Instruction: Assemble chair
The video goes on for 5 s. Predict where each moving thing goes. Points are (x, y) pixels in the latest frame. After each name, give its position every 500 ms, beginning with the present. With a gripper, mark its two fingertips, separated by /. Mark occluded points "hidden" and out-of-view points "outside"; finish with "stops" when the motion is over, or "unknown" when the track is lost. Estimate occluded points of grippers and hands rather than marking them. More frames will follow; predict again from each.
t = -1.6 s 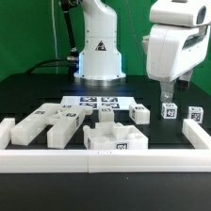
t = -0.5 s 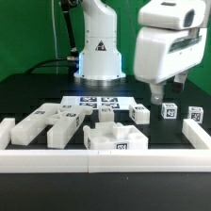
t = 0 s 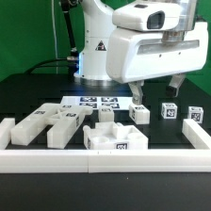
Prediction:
white chair seat: (116, 138) (116, 138) (116, 138) (116, 138) (116, 138) (116, 140) (116, 140) (125, 139) (145, 138) (163, 140) (172, 139)
gripper: (142, 103)/(168, 97) (130, 108)/(161, 104) (114, 125)/(143, 119) (119, 137)/(147, 130) (126, 137)/(142, 133) (134, 135)/(135, 135) (134, 135)/(135, 135) (143, 135)/(144, 135) (168, 137)/(169, 137) (186, 137)/(187, 137) (196, 136)/(198, 136)

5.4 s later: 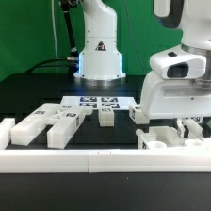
gripper: (188, 136)/(203, 135) (172, 124)/(205, 121) (142, 104)/(172, 100) (134, 107)/(164, 103) (130, 104)/(158, 101) (129, 104)/(157, 101) (127, 105)/(155, 102) (128, 108)/(155, 105) (129, 114)/(156, 110) (130, 118)/(152, 115) (135, 117)/(147, 116)

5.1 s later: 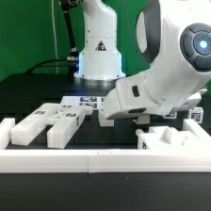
white chair leg: (139, 113) (142, 104) (144, 98) (145, 91) (148, 92) (151, 92) (157, 89) (167, 90) (184, 96) (194, 104) (197, 106)
gripper: (135, 117)/(147, 116) (138, 108)/(150, 106) (140, 99)/(153, 97) (142, 91)/(155, 89) (143, 88)/(157, 86) (146, 85)/(160, 84) (148, 80)/(163, 80) (164, 79)/(179, 79) (176, 83)/(191, 82) (185, 92)/(199, 91) (190, 95)/(205, 94)

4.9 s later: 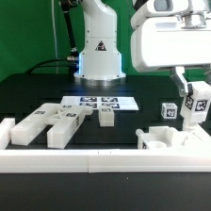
white chair seat: (173, 143) (173, 143) (173, 143) (172, 142) (171, 141) (169, 141) stops
white chair leg: (197, 105) (197, 109) (196, 116) (198, 122) (197, 123) (195, 124) (192, 123) stops
gripper: (190, 95)/(205, 93) (191, 98)/(206, 97) (191, 105)/(206, 104) (194, 110)/(208, 108) (192, 111)/(206, 110) (188, 113)/(202, 112) (188, 114)/(202, 113) (178, 113)/(209, 111) (178, 99)/(209, 97) (181, 102)/outside (180, 105)/(209, 99)

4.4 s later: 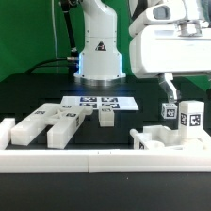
white chair seat: (168, 142) (168, 142) (168, 142) (168, 142) (169, 142) (171, 141) (173, 140) stops
white chair leg: (191, 123) (191, 123) (191, 123) (191, 123) (191, 123) (193, 123) (194, 123) (195, 123) stops
gripper: (179, 101)/(209, 99) (180, 104)/outside (177, 109)/(208, 103) (176, 113)/(207, 107) (185, 112)/(198, 109) (185, 111)/(202, 110) (187, 111)/(204, 111) (188, 110)/(203, 112) (184, 109)/outside (180, 110)/outside (181, 112)/outside

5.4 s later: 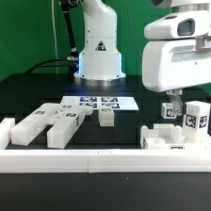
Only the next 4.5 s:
gripper: (184, 113)/(209, 107) (191, 112)/(203, 109) (188, 111)/(205, 110) (187, 111)/(204, 112) (189, 111)/(203, 113) (186, 109)/(209, 113) (181, 110)/outside (180, 113)/outside (182, 115)/outside (190, 114)/(204, 112)

